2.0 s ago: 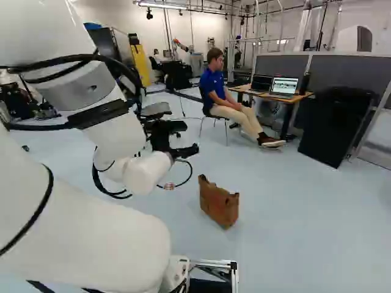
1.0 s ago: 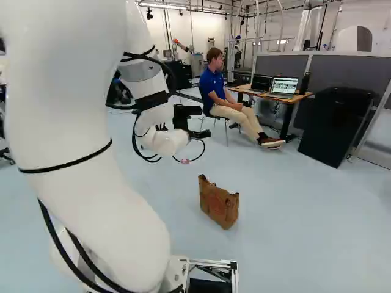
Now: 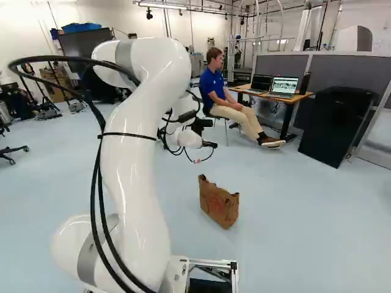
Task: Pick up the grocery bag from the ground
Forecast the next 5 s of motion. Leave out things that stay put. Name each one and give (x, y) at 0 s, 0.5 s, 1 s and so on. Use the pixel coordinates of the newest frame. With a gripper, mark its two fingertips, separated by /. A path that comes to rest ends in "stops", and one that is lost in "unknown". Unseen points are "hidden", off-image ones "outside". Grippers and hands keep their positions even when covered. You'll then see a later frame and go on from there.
brown paper grocery bag: (219, 203) (219, 203) (219, 203) (219, 203) (219, 203) (219, 204) (219, 205) (219, 205) (216, 205) (215, 200) (215, 194)
robot's right gripper: (195, 145)/(215, 147) (196, 160)/(214, 162) (200, 170)/(218, 173) (204, 177)/(222, 179) (205, 187)/(221, 181) (206, 194)/(220, 186) (211, 193)/(215, 191) (213, 192)/(213, 191) (213, 190)/(213, 189) (213, 184)/(213, 183) (213, 177)/(214, 177)

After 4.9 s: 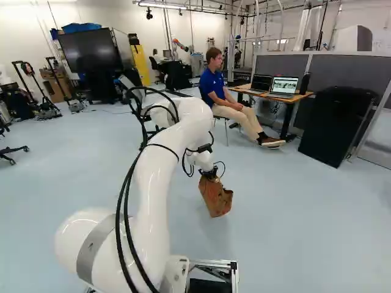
brown paper grocery bag: (215, 195) (214, 189) (214, 182) (214, 175) (214, 168) (214, 167) (211, 163) (206, 156) (199, 152) (192, 152) (188, 153)
robot's right gripper: (213, 178)/(214, 178) (213, 171)/(214, 171) (213, 164)/(214, 164) (213, 156)/(214, 156) (213, 149)/(214, 149) (212, 148)/(213, 148) (210, 146)/(211, 146) (206, 143)/(206, 143) (199, 140)/(199, 140) (191, 140)/(192, 140) (186, 142)/(187, 142)

